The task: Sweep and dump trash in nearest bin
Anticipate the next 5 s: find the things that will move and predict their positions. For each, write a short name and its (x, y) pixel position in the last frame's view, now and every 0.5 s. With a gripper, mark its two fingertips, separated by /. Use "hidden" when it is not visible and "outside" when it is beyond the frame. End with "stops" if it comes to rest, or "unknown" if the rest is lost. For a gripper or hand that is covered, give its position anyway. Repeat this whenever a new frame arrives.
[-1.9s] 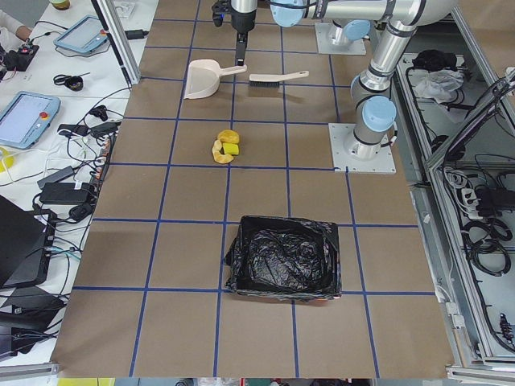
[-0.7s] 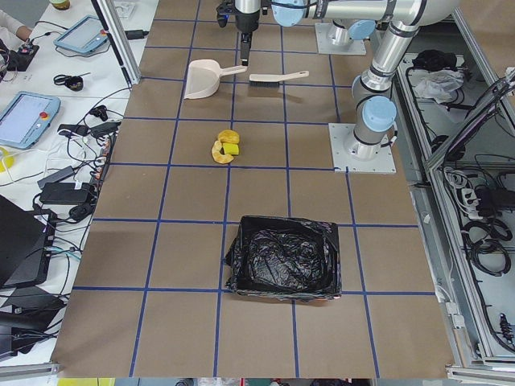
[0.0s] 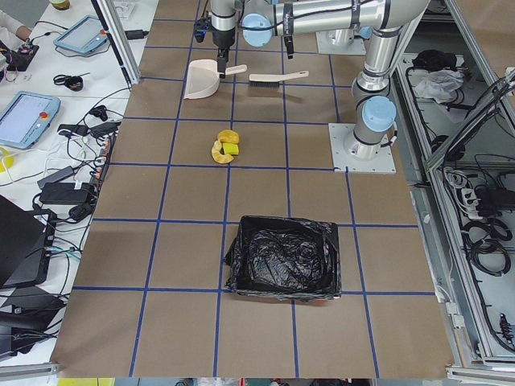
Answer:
beige dustpan: (207, 78) (207, 78) (207, 78) (207, 78) (207, 78) (207, 78) (207, 78) (203, 74) (196, 68) (187, 84) (176, 109)
robot's left gripper: (222, 78)/(225, 63) (215, 75)/(219, 61) (217, 72)/(221, 59) (226, 74)/(229, 61) (232, 78)/(236, 65) (235, 79)/(238, 66) (238, 78)/(240, 69) (239, 75)/(240, 70) (232, 70)/(234, 65) (210, 81)/(213, 76) (206, 117)/(210, 112)
robot's right gripper: (290, 60)/(287, 47) (296, 71)/(292, 58) (299, 75)/(292, 64) (298, 80)/(292, 68) (299, 81)/(295, 69) (298, 79)/(297, 75) (297, 76)/(296, 73) (299, 69)/(298, 65) stops

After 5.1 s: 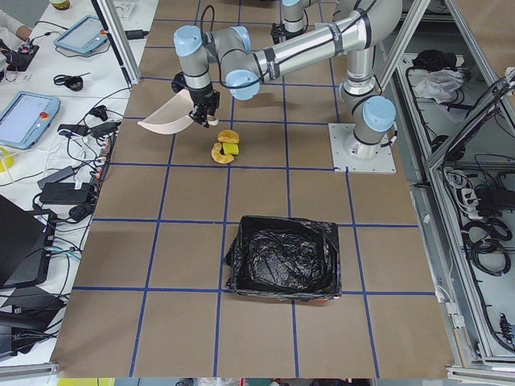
beige dustpan: (174, 115) (192, 143) (209, 171) (221, 184) (225, 183) stops
beige hand brush with black bristles: hidden hidden (264, 69) (261, 79) (256, 99) (251, 119) (249, 132) (246, 143) (249, 136) (252, 130) (254, 108)
golden oval bread roll: (229, 137) hidden hidden hidden hidden hidden hidden hidden hidden (229, 166) (224, 165)
curved croissant: (220, 154) (220, 154) (220, 154) (220, 154) (220, 154) (220, 155) (221, 167) (221, 179) stops
yellow sponge piece: (231, 149) (231, 149) (231, 149) (231, 149) (231, 149) (231, 149) (229, 162) (228, 175) (229, 176) (231, 177) hidden
robot's left gripper: (208, 128)/(213, 122) (222, 178)/(231, 172) (222, 208)/(231, 206) (220, 214)/(229, 213) (219, 213)/(228, 212) (218, 212)/(227, 212) (218, 211)/(227, 211) (218, 211)/(227, 211) (218, 211)/(227, 211) (218, 210)/(227, 211) (214, 196)/(223, 196)
robot's right gripper: (295, 69)/(294, 65) (292, 70)/(292, 67) (287, 75)/(289, 72) (278, 93)/(282, 89) (270, 115)/(274, 112) (268, 137)/(272, 134) (272, 148)/(274, 144) (270, 154)/(269, 151) (273, 150)/(271, 146) (278, 137)/(277, 133) (266, 105)/(266, 100)

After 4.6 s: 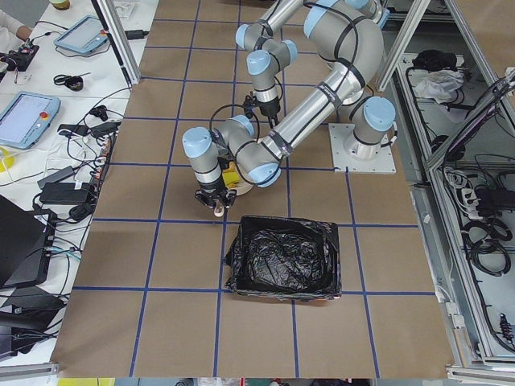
beige dustpan: (230, 183) (226, 182) (222, 181) (229, 191) (247, 217) (269, 250) (284, 273) (269, 253) (254, 233) (230, 196) (203, 152)
beige hand brush with black bristles: (253, 129) (255, 105) (257, 81) (260, 70) (263, 73) (264, 75) stops
golden oval bread roll: (229, 166) (223, 165) (216, 164) (222, 173) (233, 184) hidden hidden hidden (301, 239) stops
curved croissant: (222, 179) (218, 180) (214, 181) (220, 192) (239, 216) (261, 242) (278, 262) (277, 255) (276, 248) stops
yellow sponge piece: (231, 177) hidden hidden hidden (241, 200) hidden hidden hidden (269, 277) stops
robot's left gripper: (218, 210)/(226, 210) (213, 195)/(222, 195) (214, 202)/(224, 202) (239, 235)/(250, 233) (276, 277)/(288, 274) (289, 309)/(302, 307) (292, 324)/(306, 324) (275, 316)/(290, 316) (247, 271)/(262, 272) (215, 202)/(228, 202) (201, 151)/(212, 148)
robot's right gripper: (278, 134)/(277, 131) (266, 100)/(266, 96) (275, 75)/(276, 70) (285, 69)/(285, 65) (288, 72)/(288, 68) (289, 74)/(288, 71) (289, 75)/(289, 71) (289, 75)/(289, 71) (290, 75)/(290, 71) (290, 77)/(289, 68) (283, 70)/(283, 57)

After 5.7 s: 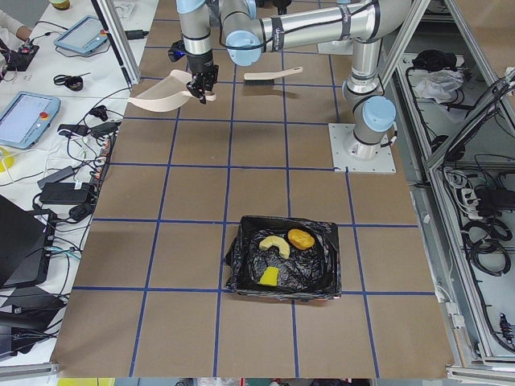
beige dustpan: (167, 92) (178, 83) (189, 74) (195, 74) (201, 75) (206, 75) stops
robot's left gripper: (205, 103)/(210, 97) (217, 84)/(220, 78) (227, 73)/(230, 68) (235, 71)/(237, 66) (238, 73)/(239, 68) (237, 74)/(238, 69) (238, 75)/(239, 70) (240, 74)/(241, 68) (241, 72)/(242, 60) (230, 72)/(232, 57) (217, 80)/(222, 64)
robot's right gripper: (281, 36)/(281, 22) (269, 9)/outside outside outside outside outside outside stops

